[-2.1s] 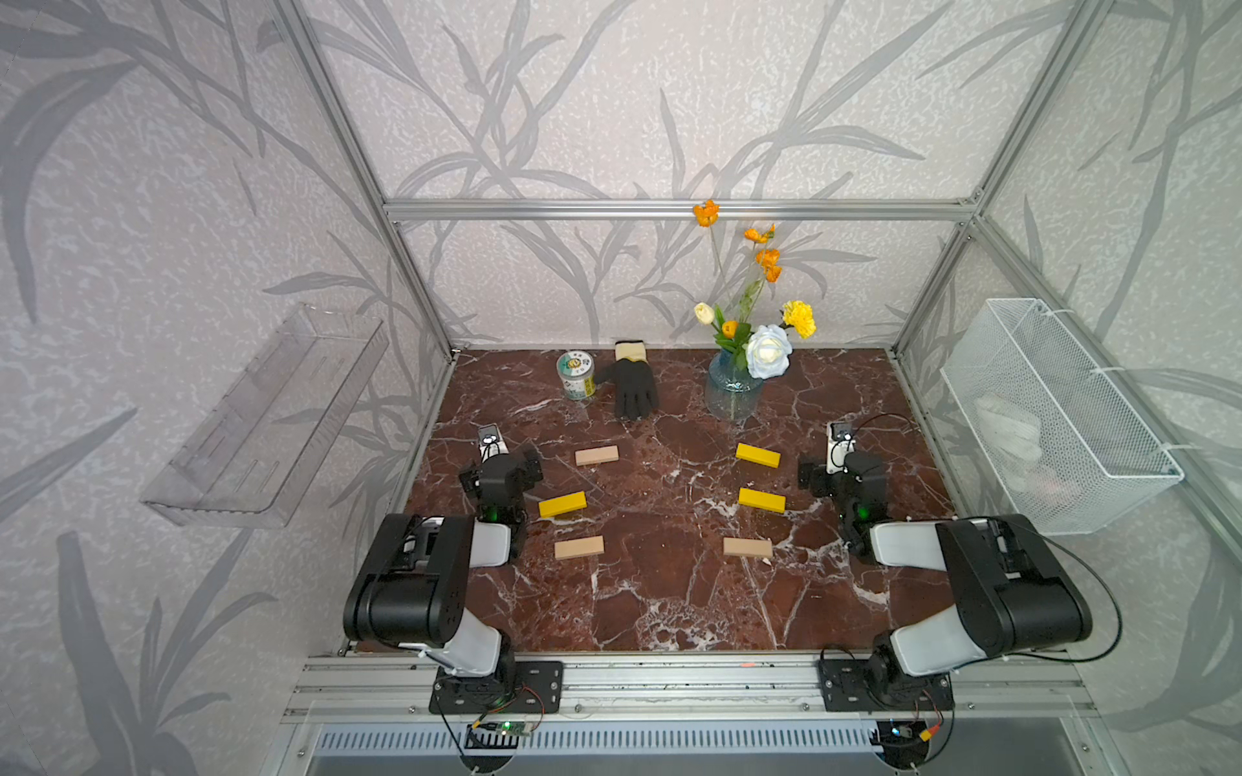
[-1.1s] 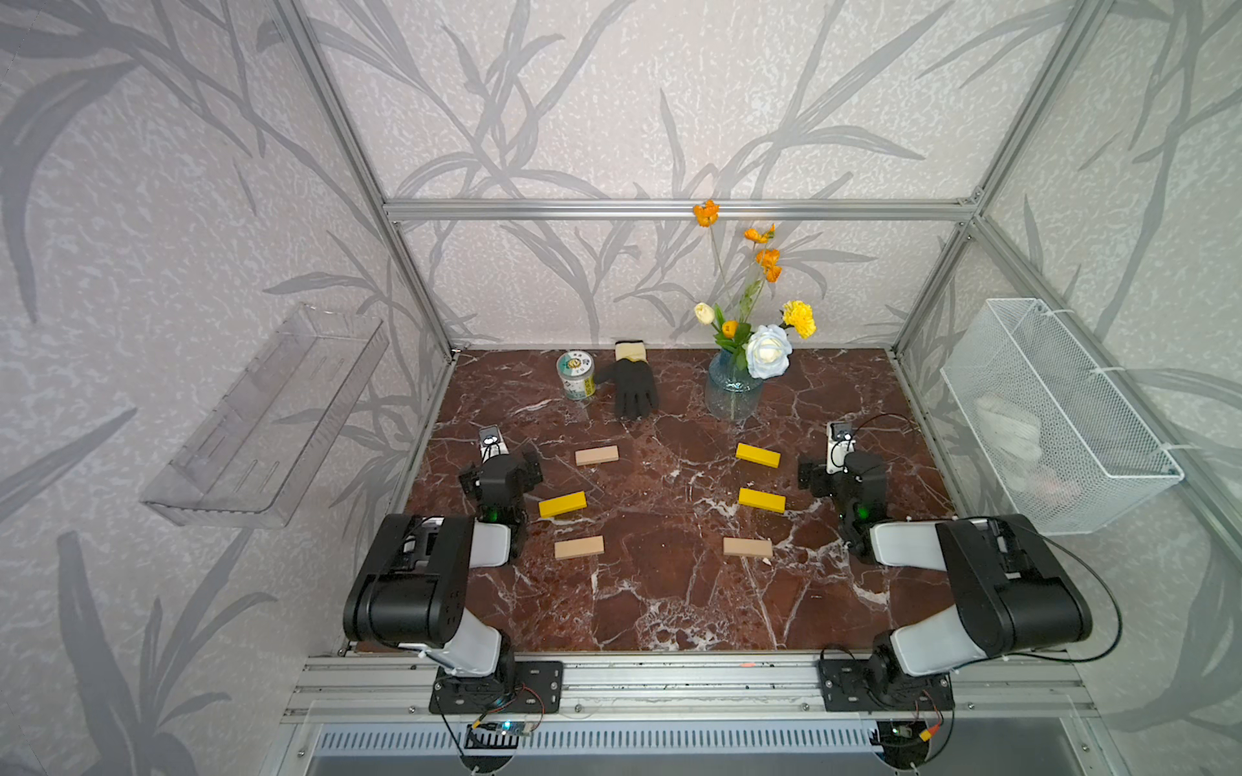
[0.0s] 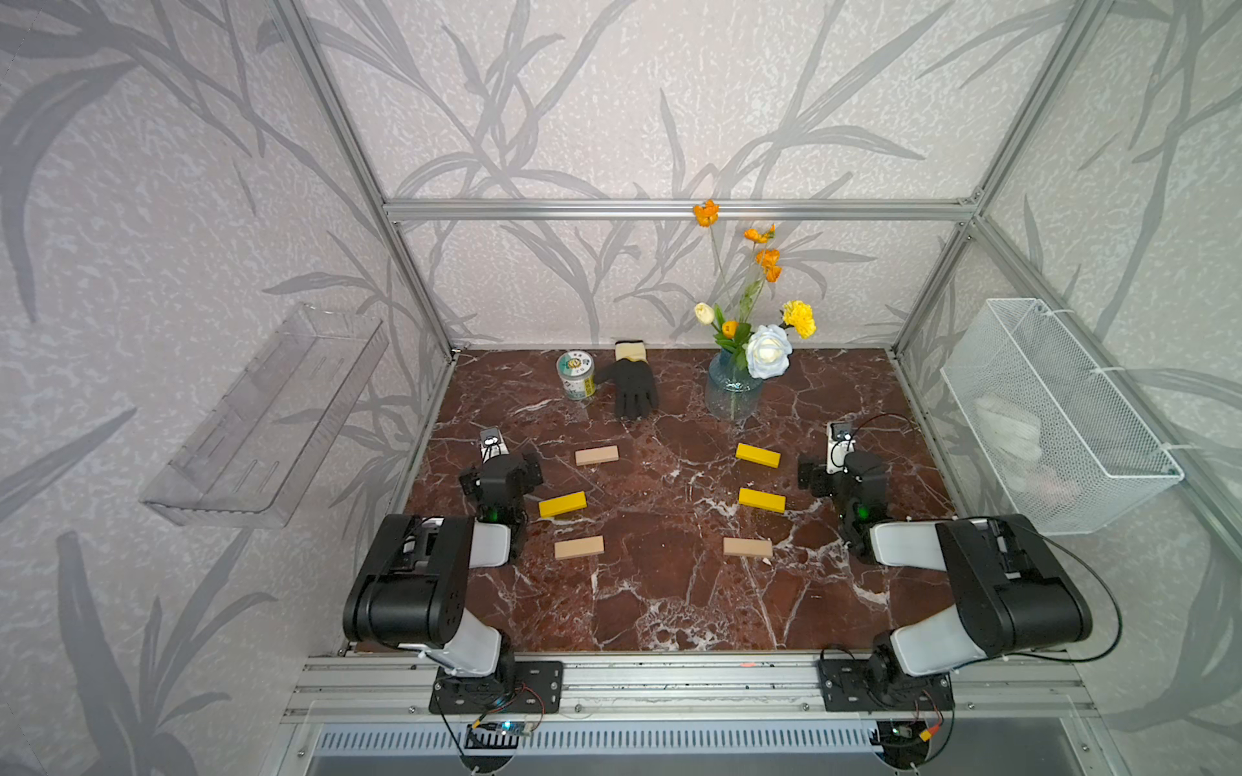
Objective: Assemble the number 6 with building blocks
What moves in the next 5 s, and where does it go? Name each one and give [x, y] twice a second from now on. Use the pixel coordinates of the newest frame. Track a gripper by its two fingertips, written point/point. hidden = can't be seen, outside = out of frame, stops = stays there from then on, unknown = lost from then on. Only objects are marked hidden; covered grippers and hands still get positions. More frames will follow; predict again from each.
yellow block: [757, 456] [757, 456] [757, 456] [757, 456] [757, 456] [757, 456] [747, 455] [697, 454] [673, 446] stops
white artificial rose: [769, 351] [769, 351] [769, 351] [764, 350] [720, 340] [745, 351] stops
robot's left gripper: [475, 464]/[522, 452] [475, 464]/[522, 452] [476, 465]/[523, 452] [482, 410]/[532, 402] [511, 426]/[558, 421] [515, 427]/[560, 421] [518, 423]/[562, 418] [517, 421]/[562, 416] [517, 423]/[562, 419] [519, 424]/[564, 420] [544, 408]/[587, 393]
robot's right gripper: [802, 455]/[850, 452] [802, 455]/[850, 452] [802, 455]/[850, 452] [774, 431]/[816, 416] [728, 455]/[747, 427] [741, 468]/[759, 441] [753, 458]/[758, 450] [674, 460]/[676, 449] [669, 457]/[670, 445] [665, 472]/[667, 434] [636, 407]/[659, 369]

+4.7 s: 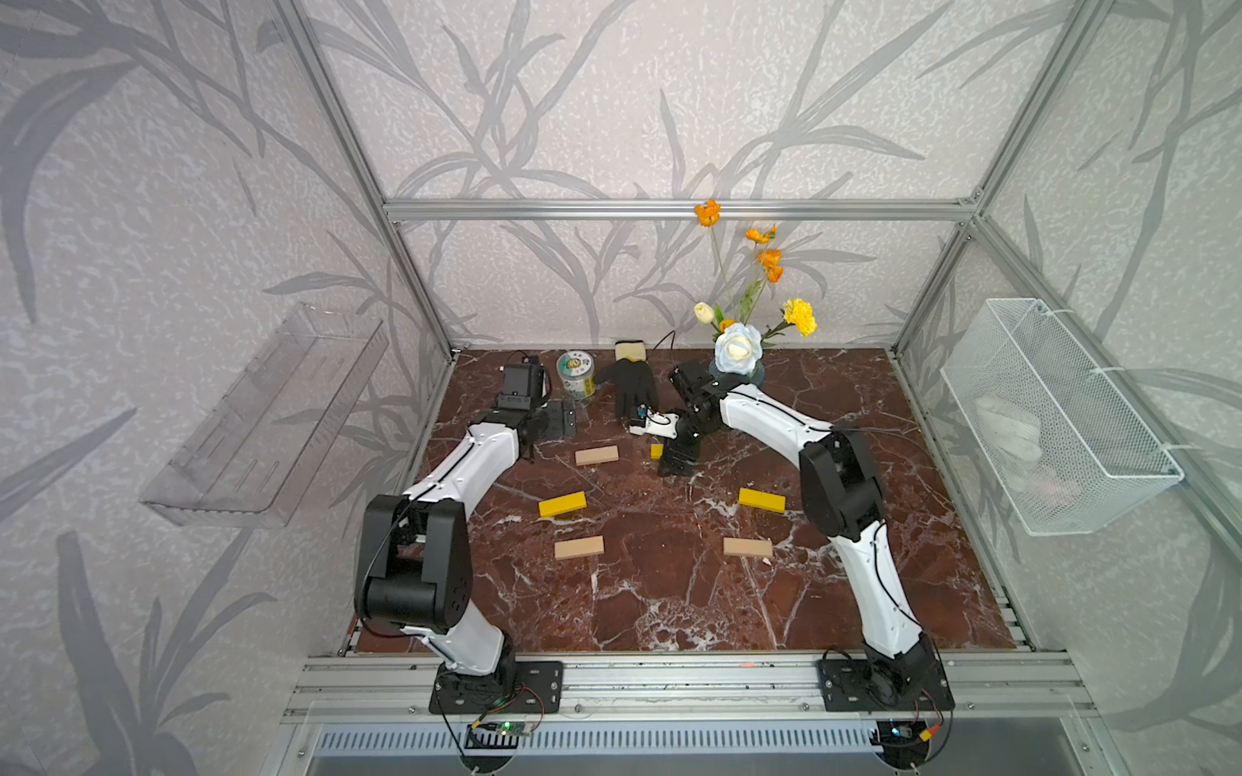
plain wooden block: [596, 456] [596, 456] [596, 456] [597, 454] [598, 451] [608, 447] [634, 456] [637, 459] stops
white artificial rose: [737, 349] hidden hidden hidden hidden hidden [756, 351] [760, 349] [765, 349] stops
robot's left gripper: [523, 418]/[569, 414] [568, 419]/[598, 398] [596, 443]/[608, 417] [604, 463]/[608, 441] [602, 460]/[606, 450] [605, 452]/[615, 447] [630, 463]/[641, 461] [635, 466]/[646, 465] [637, 470]/[649, 469] [638, 470]/[650, 470] [636, 472]/[660, 472]
robot's right gripper: [658, 474]/[663, 437] [645, 384]/[673, 356] [661, 404]/[691, 382] [667, 411]/[697, 390] [670, 415]/[699, 398] [685, 415]/[716, 402] [690, 421]/[721, 409] [695, 423]/[728, 410] [698, 429]/[730, 417] stops

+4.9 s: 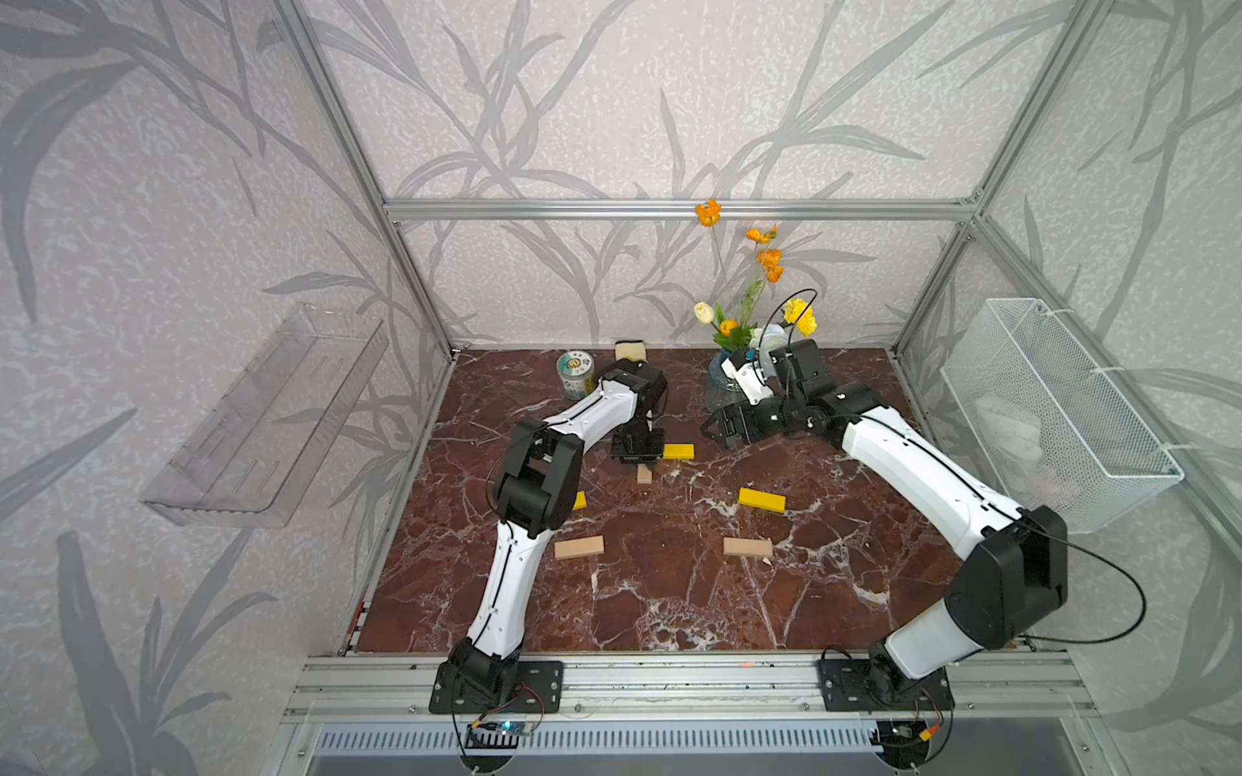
yellow block: [761, 499] [761, 499] [761, 499] [761, 499] [763, 497] [704, 480] [683, 481] [673, 487] stops
robot's left gripper: [641, 472]/[653, 471] [626, 472]/[667, 474] [626, 446]/[670, 443] [584, 453]/[626, 442] [581, 450]/[623, 438] [580, 454]/[621, 442] [576, 461]/[616, 448] stops
robot's right gripper: [703, 430]/[737, 419] [709, 439]/[745, 424] [751, 525]/[769, 485] [763, 521]/[774, 488] [763, 508]/[766, 496] [704, 484]/[704, 471] [688, 489]/[687, 476] [679, 494]/[678, 481] [678, 498]/[677, 479] [676, 508]/[676, 468] [690, 487]/[694, 437]

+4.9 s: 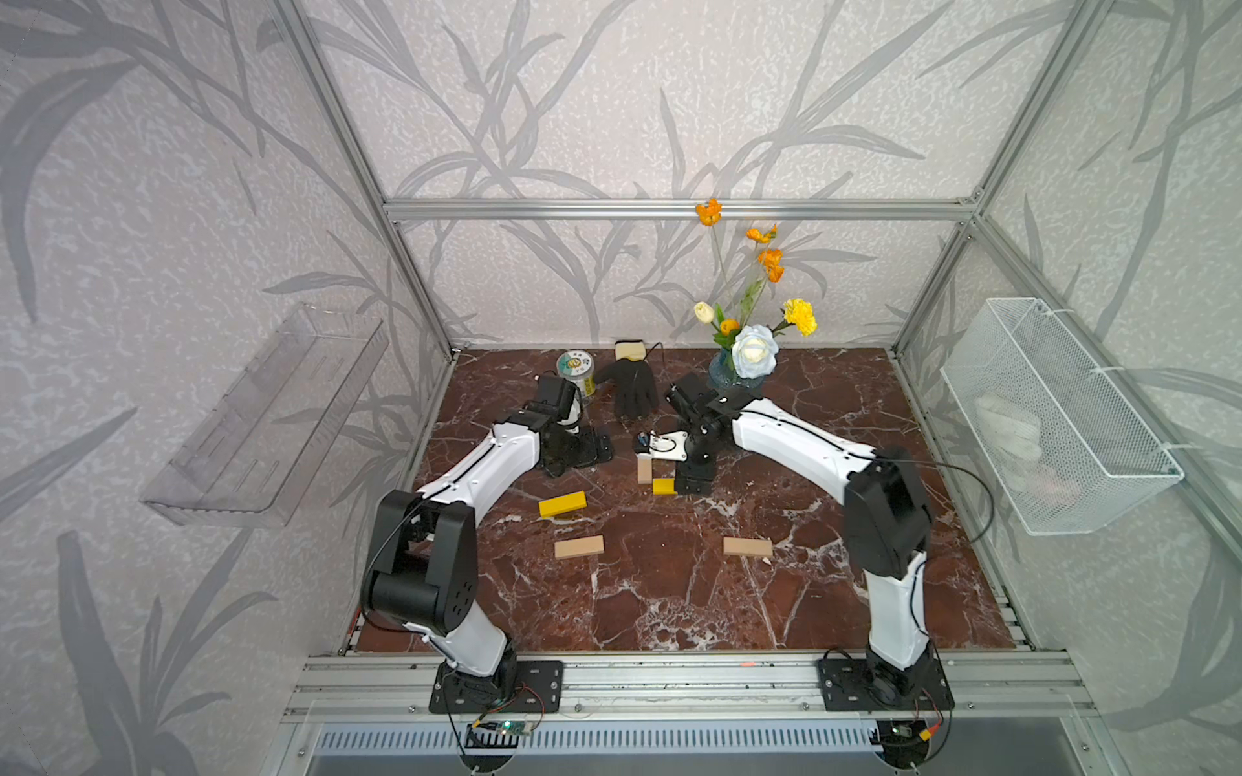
plain wooden block: [747, 547] [747, 547] [747, 547] [747, 547] [734, 528] [716, 535] [706, 532] [701, 526] [696, 521] stops
robot's right gripper: [681, 493]/[683, 448] [734, 546]/[746, 496] [758, 579]/[761, 533] [753, 559]/[755, 540] [737, 540]/[745, 529] [710, 540]/[724, 537] [700, 537]/[714, 535] [694, 531]/[708, 531] [690, 528]/[704, 528] stops

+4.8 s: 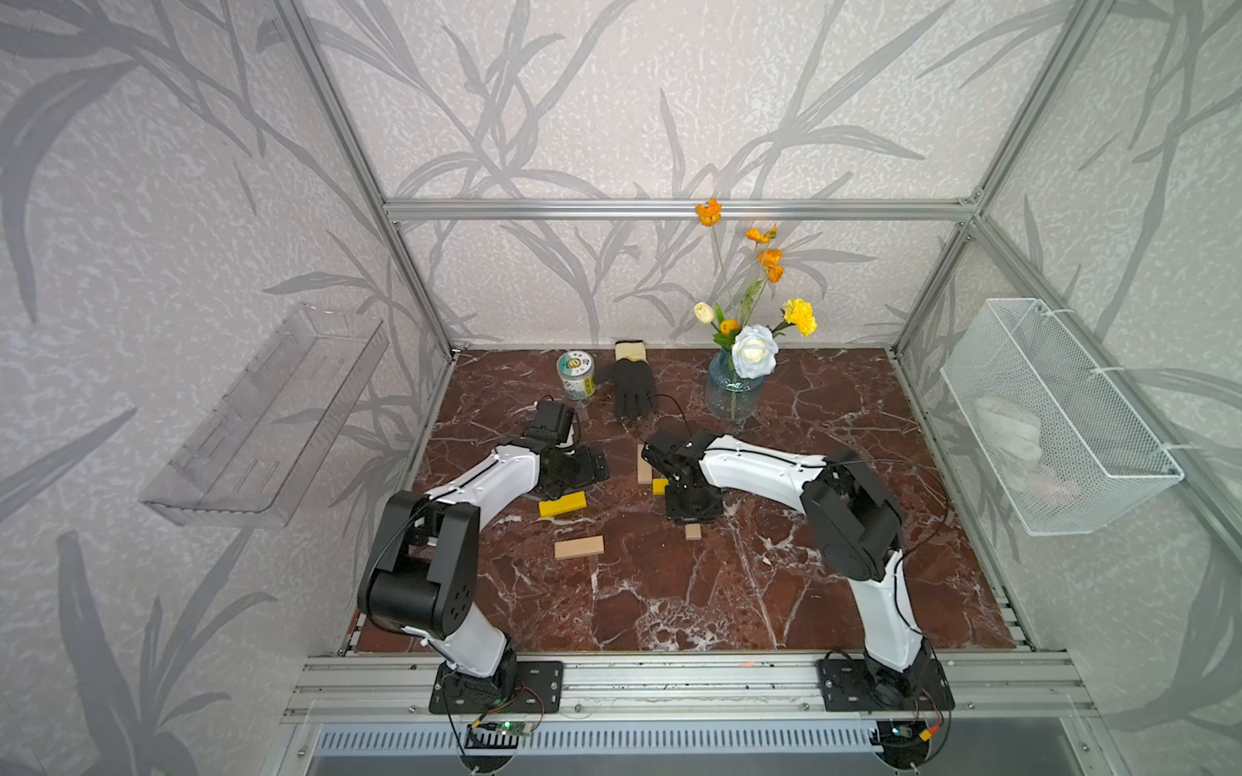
yellow block: [563, 504] [563, 504] [563, 504] [563, 504] [563, 504] [563, 504] [563, 504] [559, 495] [580, 485] [607, 492] [625, 502]
white artificial rose: [755, 351] [755, 351] [755, 351] [755, 351] [775, 334] [785, 323] [784, 318] [792, 315] [798, 315] [791, 323] [779, 340]
robot's left gripper: [567, 485]/[607, 471] [567, 485]/[606, 470] [566, 485]/[606, 470] [565, 488]/[605, 472] [568, 499]/[590, 461] [579, 507]/[584, 466] [574, 512]/[574, 478] [573, 506]/[575, 491] [574, 488]/[584, 480] [609, 507]/[623, 506] [626, 518]/[640, 518]
robot's right gripper: [686, 521]/[700, 521] [686, 519]/[700, 518] [684, 520]/[700, 519] [672, 519]/[719, 514] [737, 425]/[788, 431] [736, 426]/[783, 435] [732, 436]/[776, 445] [732, 428]/[773, 439] [741, 427]/[780, 439] [752, 431]/[792, 443] [756, 436]/[796, 447]

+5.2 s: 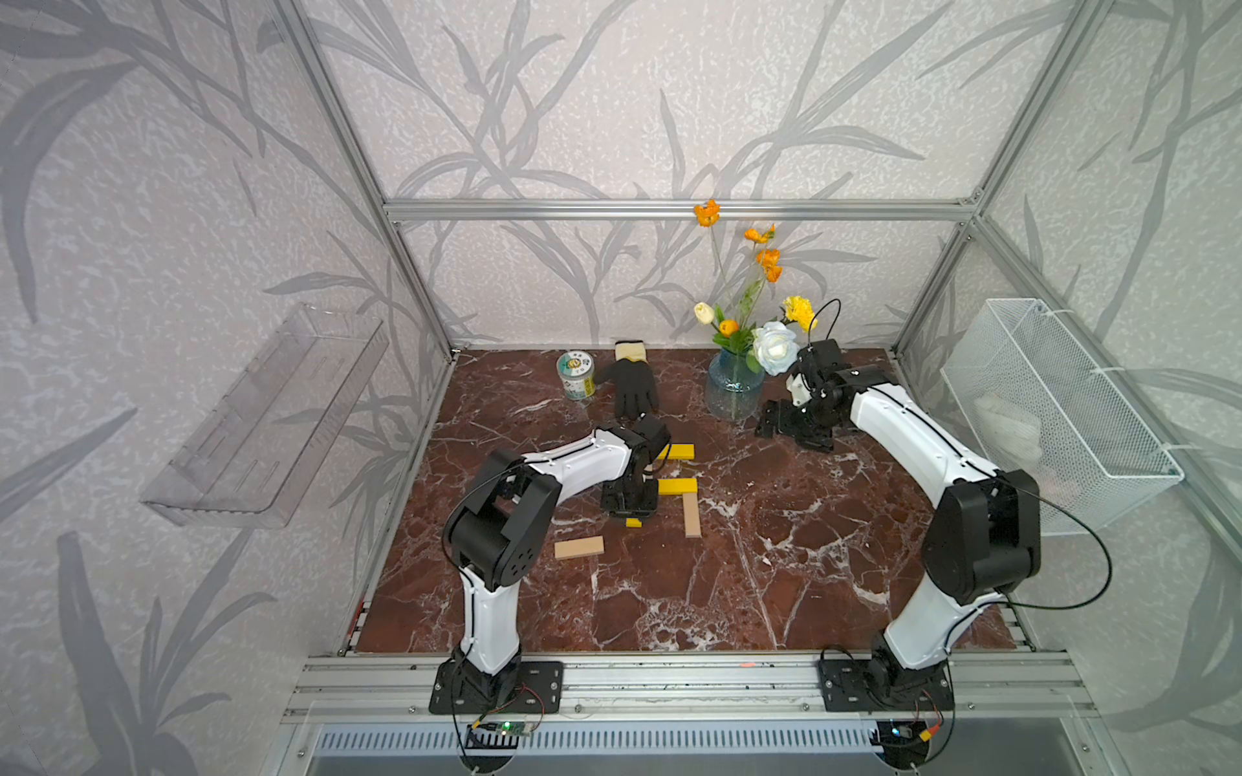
white artificial rose: [774, 347] [759, 350] [753, 351] [753, 351] [753, 351] [753, 351] [702, 326] [710, 341] stops
robot's left gripper: [629, 519]/[643, 519] [632, 520]/[646, 520] [638, 519]/[652, 519] [638, 517]/[655, 517] [631, 517]/[667, 517] [616, 446]/[663, 441] [525, 485]/[557, 453] [518, 481]/[539, 444] [504, 483]/[523, 445] stops
robot's right gripper: [757, 434]/[798, 445] [758, 437]/[799, 448] [764, 436]/[805, 448] [766, 438]/[806, 449] [765, 435]/[805, 447] [759, 432]/[799, 440] [681, 421]/[718, 402] [584, 545]/[585, 501] [578, 577]/[572, 538] [581, 566]/[578, 529] [595, 562]/[594, 544]

